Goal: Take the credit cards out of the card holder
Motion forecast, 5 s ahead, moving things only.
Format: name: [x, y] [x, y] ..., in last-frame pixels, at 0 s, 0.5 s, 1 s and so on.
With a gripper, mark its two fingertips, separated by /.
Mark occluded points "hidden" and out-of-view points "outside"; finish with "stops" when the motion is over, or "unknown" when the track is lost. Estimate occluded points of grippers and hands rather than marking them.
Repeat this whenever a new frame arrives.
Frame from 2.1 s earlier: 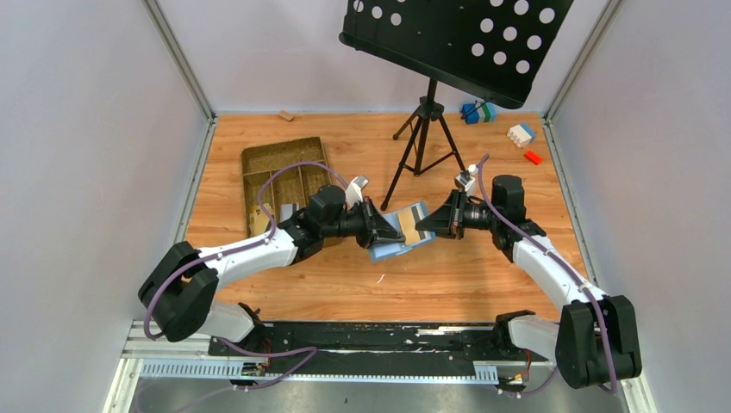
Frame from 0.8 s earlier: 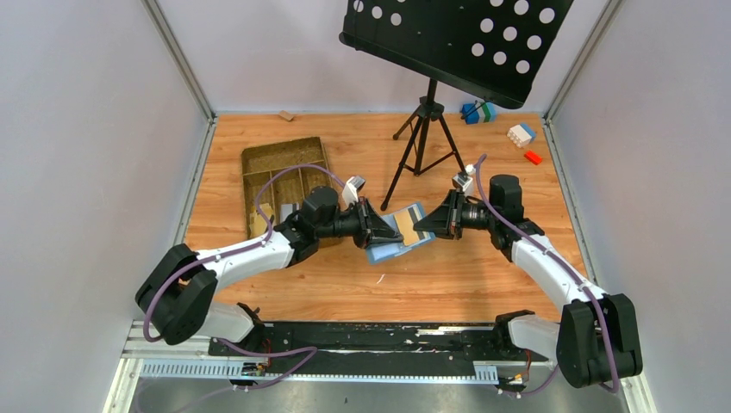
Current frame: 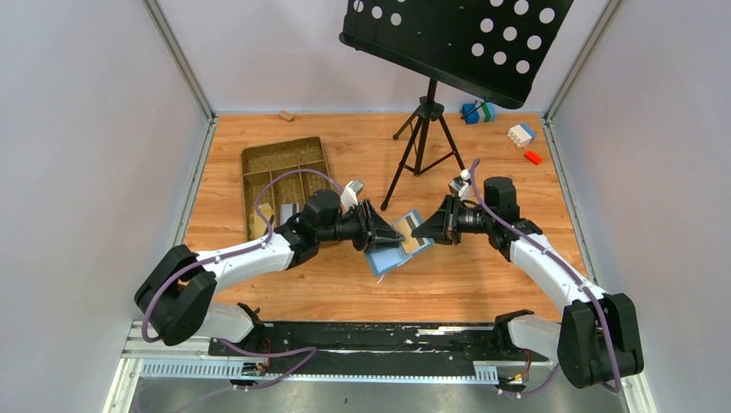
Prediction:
blue card holder: [399, 243] [399, 241] [400, 242] [401, 241] [401, 240] [402, 237] [401, 237] [397, 241] [392, 241] [391, 228] [388, 217]
gold card with dark stripe: [409, 234] [408, 233] [408, 233] [407, 232] [406, 230] [406, 228] [405, 227] [403, 231] [400, 231] [398, 218] [397, 207]
robot's left gripper: [397, 243]/[403, 235] [396, 240]/[399, 237] [394, 241]/[398, 236] [394, 242]/[397, 239] [389, 251]/[392, 248] [394, 244]/[397, 240] [395, 244]/[399, 239] [389, 241]/[393, 236] [376, 245]/[384, 233] [367, 252]/[379, 234] [371, 233]/[380, 216]
robot's right gripper: [412, 234]/[412, 235] [411, 232]/[412, 233] [410, 231]/[410, 233] [409, 231]/[409, 233] [408, 231]/[409, 232] [408, 230]/[409, 231] [408, 226]/[409, 227] [407, 229]/[408, 230] [404, 231]/[405, 232] [403, 222]/[403, 223] [402, 207]/[402, 208]

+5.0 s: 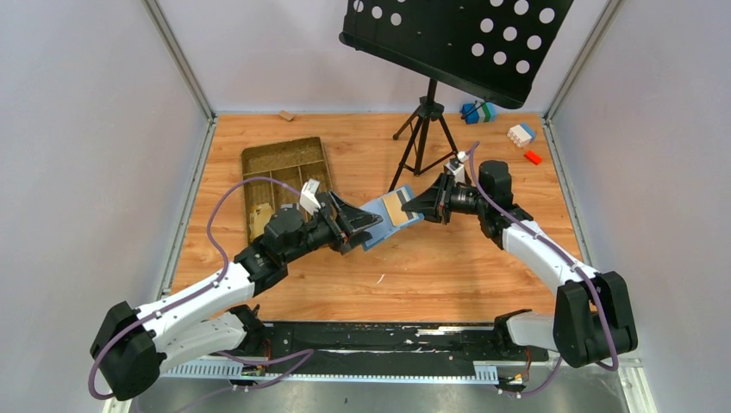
robot's left gripper: [371, 234]/[380, 216] [360, 247]/[370, 227] [374, 233]/[383, 214] [379, 227]/[385, 216] [382, 223]/[384, 220] [379, 225]/[381, 222] [376, 226]/[377, 224] [357, 248]/[370, 233] [342, 243]/[355, 230] [377, 221]/[387, 210] [386, 218]/[392, 209]

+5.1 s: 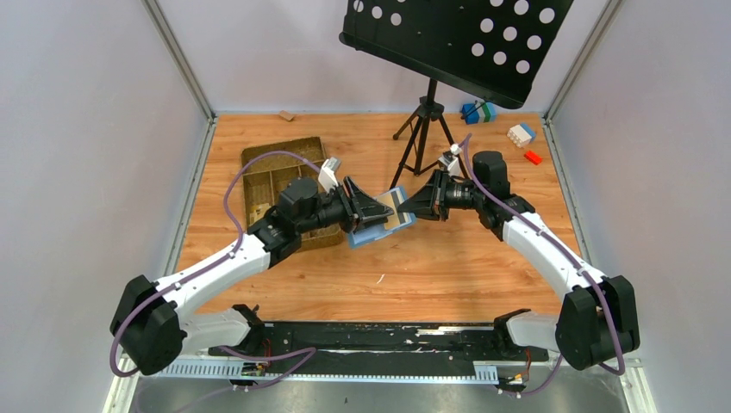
robot's left gripper: [387, 218]/[392, 209] [378, 227]/[384, 218] [384, 224]/[386, 220] [385, 228]/[386, 227] [382, 233]/[383, 233] [379, 233]/[380, 232] [374, 228]/[379, 219] [378, 228]/[380, 224] stops

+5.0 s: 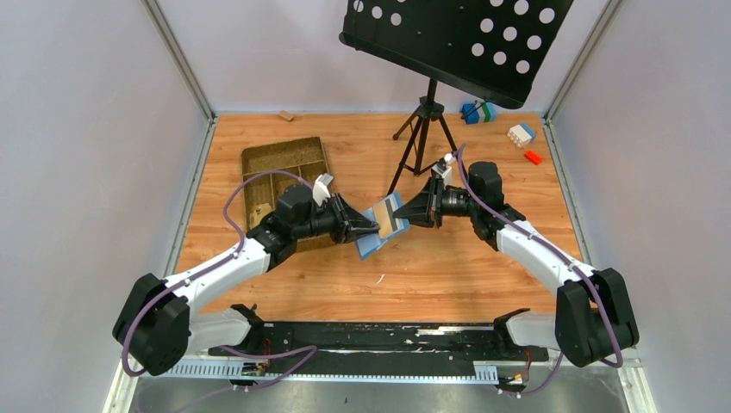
blue card holder: [380, 225] [380, 222] [381, 220] [382, 221] [383, 221] [384, 220] [416, 238] [443, 242] stops
robot's left gripper: [377, 229]/[379, 226] [379, 226]/[381, 220] [378, 224]/[378, 224] [378, 224]/[379, 222] [383, 223]/[385, 216] [383, 220]/[383, 220] [381, 222]/[381, 222] [375, 233]/[375, 233] [366, 238]/[368, 237] [347, 252]/[350, 250] [344, 254]/[347, 252]
robot's right gripper: [393, 215]/[393, 216] [393, 212]/[393, 213] [395, 212]/[395, 213] [395, 213]/[395, 214] [398, 211]/[398, 212] [399, 209]/[399, 212] [398, 221]/[399, 221] [408, 220]/[421, 232] [406, 242]/[430, 240] [397, 237]/[420, 229] [410, 239]/[421, 236]

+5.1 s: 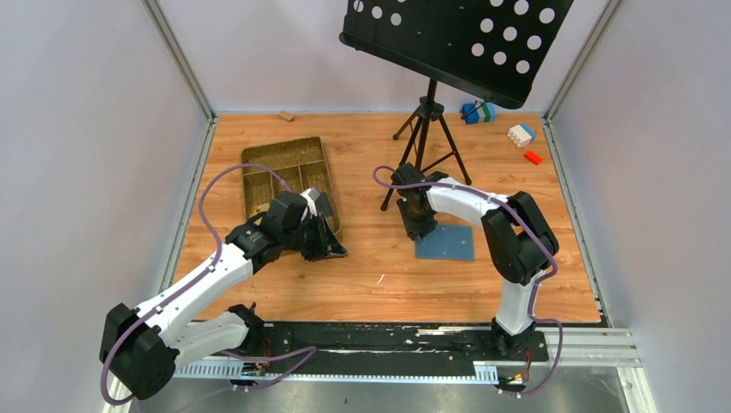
blue card holder: [443, 242] [418, 238] [381, 217] [371, 199] [372, 192] [375, 196] [377, 204] [377, 224] [376, 247] [376, 255] [379, 257]
robot's left gripper: [344, 254]/[347, 252] [347, 251]/[352, 249] [348, 246]/[358, 238] [356, 230]/[360, 219] [370, 210]/[367, 196] [370, 199]/[362, 189] [368, 201]/[368, 200] [363, 229]/[363, 229] [364, 241]/[364, 241] [363, 246]/[363, 246] [360, 250]/[360, 250]
robot's right gripper: [414, 238]/[420, 236] [402, 224]/[404, 224] [383, 194]/[383, 195] [375, 165]/[375, 165] [375, 169]/[375, 169] [372, 176]/[372, 176] [374, 180]/[373, 182] [375, 218]/[393, 227] [365, 249]/[387, 248] [366, 263]/[383, 260] [385, 257]/[394, 256]

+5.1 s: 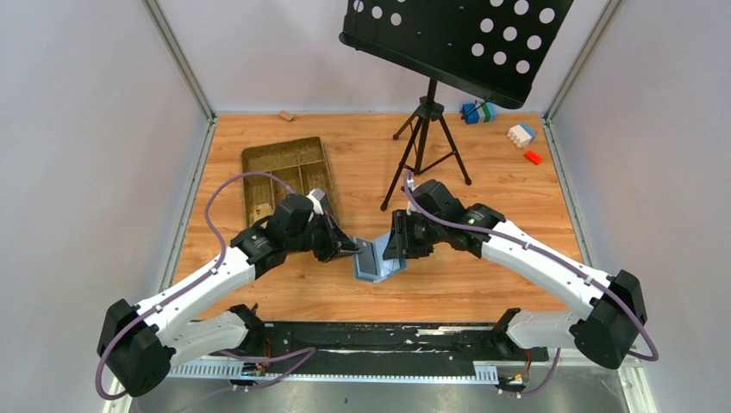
blue card holder: [379, 257] [377, 261] [377, 262] [381, 259] [390, 255] [401, 242] [407, 235] [409, 231] [408, 225] stops
dark grey card: [367, 258] [363, 261] [361, 261] [365, 259] [375, 254] [385, 240] [390, 231] [391, 228] [391, 222] [391, 217] [391, 216]
robot's left gripper: [361, 250]/[361, 250] [359, 253]/[359, 253] [356, 255]/[356, 255] [361, 249]/[361, 249] [369, 247]/[369, 247] [378, 231]/[378, 231] [384, 223]/[384, 223] [385, 220]/[385, 220] [384, 216]/[384, 216] stops
robot's right gripper: [386, 256]/[395, 256] [376, 262]/[394, 264] [385, 254]/[404, 258] [397, 237]/[408, 239] [388, 234]/[392, 234] [403, 234]/[407, 237] [400, 235]/[404, 238] [398, 233]/[402, 239] [402, 224]/[403, 229] [401, 221]/[401, 221] [401, 220]/[401, 220]

